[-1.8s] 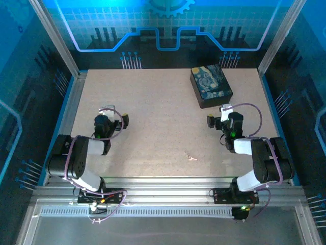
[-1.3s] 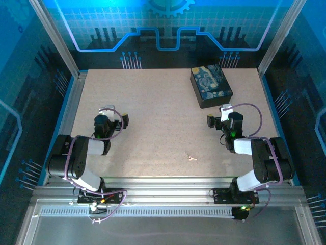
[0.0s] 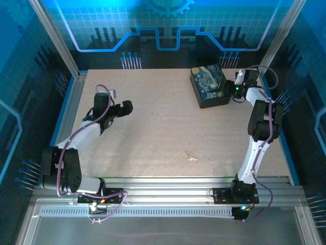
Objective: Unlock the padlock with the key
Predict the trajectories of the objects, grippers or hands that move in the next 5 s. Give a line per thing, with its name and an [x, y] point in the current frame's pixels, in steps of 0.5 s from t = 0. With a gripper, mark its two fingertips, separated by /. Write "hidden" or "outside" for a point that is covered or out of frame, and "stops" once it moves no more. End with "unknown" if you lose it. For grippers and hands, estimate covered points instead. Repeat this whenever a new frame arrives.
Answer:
box with Starry Night lid: [210, 86] [181, 92] [157, 97] [150, 99] [137, 106] [133, 111] [139, 112] [142, 113] [145, 114] stops
robot's left gripper: [113, 108]/[129, 105] [127, 104]/[143, 101] [129, 99]/[145, 95] [130, 101]/[142, 98] [116, 118]/[129, 113] [112, 113]/[125, 108] [128, 100]/[140, 98] [126, 97]/[140, 94] [126, 126]/[141, 125] [131, 136]/[145, 135] [132, 135]/[147, 134]
robot's right gripper: [220, 87]/[228, 91] [193, 97]/[200, 99] [163, 107]/[171, 107] [159, 99]/[166, 99] [142, 107]/[149, 106] [141, 116]/[146, 116] [145, 125]/[151, 125] [158, 125]/[168, 124] [187, 150]/[196, 149] [187, 157]/[195, 155] [188, 157]/[193, 156]

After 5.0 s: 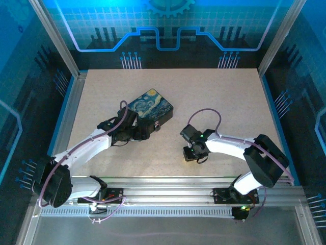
small silver keys on a ring: [187, 156] [184, 154] [178, 148] [177, 146] [175, 144] [182, 144] [180, 139] [177, 136] [175, 133] [172, 129] [172, 132]
robot's left gripper: [132, 135]/[147, 134] [140, 141]/[153, 140] [158, 143]/[166, 141] [165, 143]/[170, 141] [163, 143]/[169, 140] [164, 140]/[169, 138] [173, 139]/[175, 136] [174, 139]/[176, 137] [173, 137]/[173, 137] [170, 132]/[170, 132] [170, 133]/[170, 133]
robot's right gripper: [188, 157]/[193, 156] [186, 152]/[186, 152] [180, 146]/[180, 146] [177, 143]/[177, 143] [175, 142]/[175, 142] [182, 141]/[182, 142] [182, 135]/[182, 136] [177, 134]/[177, 134] [175, 133]/[175, 134] [187, 123]/[193, 127] [178, 124]/[180, 123]

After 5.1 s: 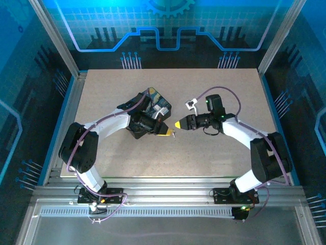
small silver keys on a ring: [173, 133] [171, 132] [171, 132] [171, 132] [171, 132] [171, 132] [171, 132] [172, 132] [174, 132] [177, 130] [179, 129]
robot's left gripper: [170, 134]/[170, 134] [169, 134]/[169, 134] [169, 133]/[170, 133] [169, 133]/[169, 133] [169, 133]/[169, 133] [169, 133]/[169, 133] [168, 133]/[168, 133] [167, 132]/[169, 132] [157, 120]/[163, 120] [151, 136]/[162, 134] [143, 127]/[155, 123]
robot's right gripper: [176, 125]/[178, 124] [172, 128]/[173, 127] [171, 128]/[171, 127] [172, 130]/[172, 130] [172, 127]/[173, 126] [169, 129]/[170, 129] [171, 131]/[171, 131] [171, 131]/[171, 131] [175, 131]/[175, 131] [178, 129]/[178, 129] [182, 128]/[182, 128]

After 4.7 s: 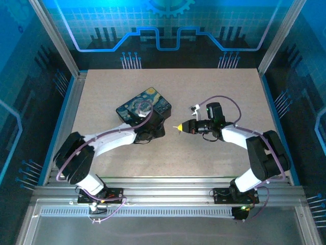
box with Starry Night lid: [144, 112] [143, 110] [142, 107] [142, 105] [141, 104] [143, 104] [148, 104] [149, 103] [149, 102] stops
small silver keys on a ring: [178, 129] [179, 130] [180, 130] [180, 131] [181, 132] [178, 133] [172, 133] [179, 129] stops
robot's left gripper: [148, 133]/[160, 130] [141, 123]/[153, 120] [144, 122]/[155, 120] [145, 121]/[152, 119] [145, 119]/[150, 118] [148, 124]/[152, 123] [159, 126]/[161, 125] [152, 124]/[160, 120] [152, 121]/[161, 117] [151, 119]/[159, 117] [151, 117]/[155, 116]
robot's right gripper: [179, 128]/[179, 128] [182, 128]/[182, 128] [182, 129]/[182, 129] [181, 130]/[181, 130] [181, 130]/[181, 130] [181, 133]/[181, 133] [172, 132]/[172, 132] [181, 128]/[182, 128] stops

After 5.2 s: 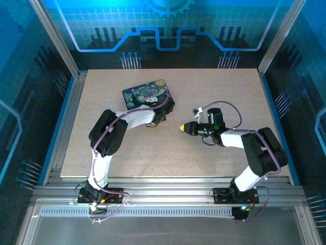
box with Starry Night lid: [148, 101] [150, 105] [153, 106] [153, 106] [153, 104] [152, 103] [151, 102] [152, 102] [153, 102] [151, 102] [150, 101]
small silver keys on a ring: [181, 128] [177, 129] [170, 137] [169, 135] [168, 131] [167, 127] [166, 125] [165, 124] [164, 124] [163, 124] [162, 121]
small metal padlock: hidden hidden [157, 126] [160, 124] [160, 122] [159, 121] [159, 119] [158, 119] stops
robot's left gripper: [151, 117]/[155, 116] [152, 122]/[156, 122] [155, 126]/[159, 124] [159, 125]/[162, 123] [158, 122]/[161, 119] [158, 121]/[161, 118] [158, 121]/[161, 118] [157, 120]/[160, 117] [158, 123]/[158, 123] [156, 123]/[156, 122] [150, 127]/[154, 121]
robot's right gripper: [182, 127]/[182, 127] [179, 128]/[179, 128] [171, 135]/[171, 135] [170, 132]/[170, 132] [167, 129]/[168, 129] [167, 126]/[168, 126] [168, 124]/[168, 124] [167, 123]/[167, 123] [165, 123]/[165, 123] [165, 124]/[165, 124] [164, 121]/[164, 121]

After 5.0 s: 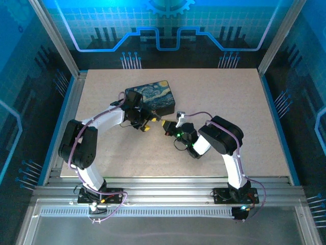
small silver keys on a ring: [162, 121] [160, 120] [159, 119] [159, 119] [159, 118] [156, 116] [156, 117] [155, 118] [155, 120] [156, 121] [156, 122]
robot's left gripper: [150, 127]/[154, 121] [150, 123]/[156, 115] [150, 121]/[157, 113] [153, 117]/[156, 113] [154, 116]/[157, 112] [153, 115]/[156, 112] [151, 116]/[154, 112] [152, 120]/[155, 116] stops
robot's right gripper: [164, 121]/[164, 121] [161, 119]/[162, 119] [160, 118]/[161, 118] [160, 118]/[160, 118] [160, 117]/[160, 117] [158, 116]/[158, 116] [155, 115]/[156, 116] [164, 119]/[167, 120] [156, 120]/[158, 120] [158, 121]/[159, 121] [159, 122]/[160, 123]

